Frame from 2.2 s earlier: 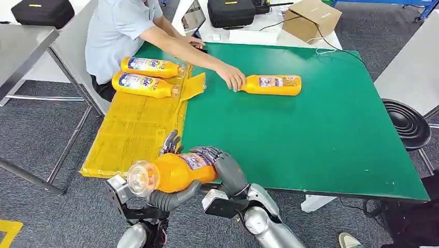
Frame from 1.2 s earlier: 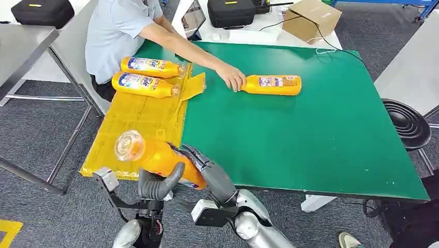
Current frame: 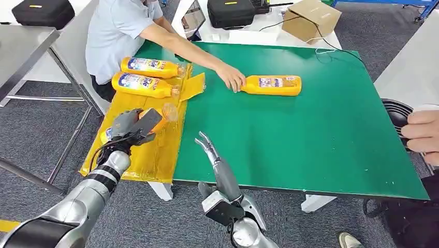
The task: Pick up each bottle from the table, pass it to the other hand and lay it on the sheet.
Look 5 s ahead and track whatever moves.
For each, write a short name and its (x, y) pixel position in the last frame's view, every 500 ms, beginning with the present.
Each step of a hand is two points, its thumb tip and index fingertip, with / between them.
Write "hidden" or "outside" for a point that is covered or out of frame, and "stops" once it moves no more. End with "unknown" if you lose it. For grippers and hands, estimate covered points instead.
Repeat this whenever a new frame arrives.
orange detergent bottle: (137, 125) (132, 133) (139, 139) (143, 141) (146, 143) (149, 143) (147, 133) (142, 119) (138, 104) stops
orange detergent bottle: (269, 85) (268, 85) (269, 85) (270, 88) (267, 127) (262, 150) (261, 154) stops
left robot hand: (154, 136)/(141, 110) (148, 145)/(143, 119) (152, 153)/(155, 124) (158, 158)/(165, 123) (169, 155)/(166, 116) (158, 142)/(148, 108) (137, 137)/(127, 110) (123, 141)/(112, 116) (110, 145)/(96, 123) (111, 143)/(98, 118) (116, 141)/(102, 112)
right robot hand: (200, 184)/(195, 140) (200, 184)/(193, 139) (195, 184)/(190, 138) (173, 195)/(184, 141) (173, 197)/(185, 145) (175, 199)/(186, 147) (191, 190)/(201, 141) (220, 175)/(228, 131) (248, 159)/(254, 121) (249, 161)/(257, 130) (251, 166)/(260, 135)
human hand on the left: (245, 81)/(240, 90) (244, 81)/(239, 90) (245, 81)/(240, 90) (246, 86)/(242, 97) (238, 124)/(233, 134) (229, 141)/(224, 152) (210, 116)/(207, 126) (182, 73)/(181, 79) (154, 29)/(156, 33) (169, 32)/(171, 36) (184, 41)/(187, 45)
human hand on the right: outside outside outside (191, 52)/(201, 53) (184, 55)/(194, 57) (182, 55)/(191, 58) (183, 53)/(192, 56) (184, 50)/(193, 53) (186, 47)/(194, 51) (185, 44)/(191, 48) (184, 42)/(189, 46)
bystander's hand: (420, 112)/(408, 119) (436, 108)/(431, 114) outside outside outside outside outside outside outside outside outside

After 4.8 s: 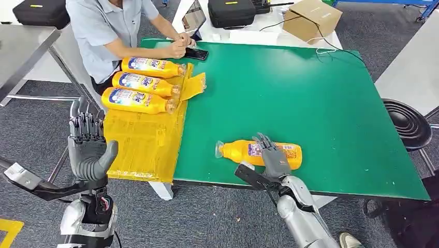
orange detergent bottle: (261, 153) (261, 153) (261, 154) (269, 148) (275, 142) (275, 142) (276, 143) (274, 144) (277, 142) (272, 139) (267, 136)
left robot hand: (115, 141)/(102, 112) (117, 142)/(103, 112) (115, 145)/(100, 116) (120, 141)/(107, 112) (124, 138)/(112, 108) (125, 139)/(114, 108) (127, 140)/(116, 110) (129, 143)/(117, 112) (130, 138)/(119, 106) (133, 134)/(122, 103) (136, 130)/(126, 100)
right robot hand: (246, 164)/(254, 138) (258, 169)/(268, 132) (261, 174)/(268, 140) (270, 165)/(276, 140) (277, 159)/(283, 140) (277, 162)/(283, 139) (278, 164)/(288, 134) (279, 165)/(292, 135) (280, 161)/(303, 136) (276, 161)/(296, 137) (272, 161)/(289, 139)

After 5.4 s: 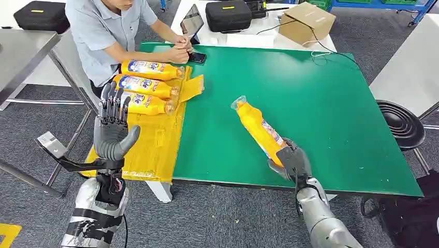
orange detergent bottle: (263, 134) (263, 131) (235, 138) (197, 151) (177, 167) (183, 167) (185, 164) (166, 146) (150, 140) (142, 139) (148, 141)
left robot hand: (138, 127)/(129, 97) (149, 130)/(136, 112) (174, 156)/(163, 133) (191, 176)/(185, 148) (178, 167)/(180, 139) (188, 174)/(189, 140) (188, 165)/(185, 139) (178, 144)/(161, 130) (170, 145)/(159, 123) (164, 149)/(162, 121) (166, 151)/(168, 123)
right robot hand: (269, 162)/(284, 140) (265, 161)/(282, 140) (243, 168)/(256, 141) (215, 181)/(221, 146) (198, 194)/(201, 158) (200, 196)/(204, 158) (201, 197)/(205, 158) (200, 210)/(199, 160) (211, 207)/(207, 163) (218, 205)/(213, 166) (221, 202)/(216, 164)

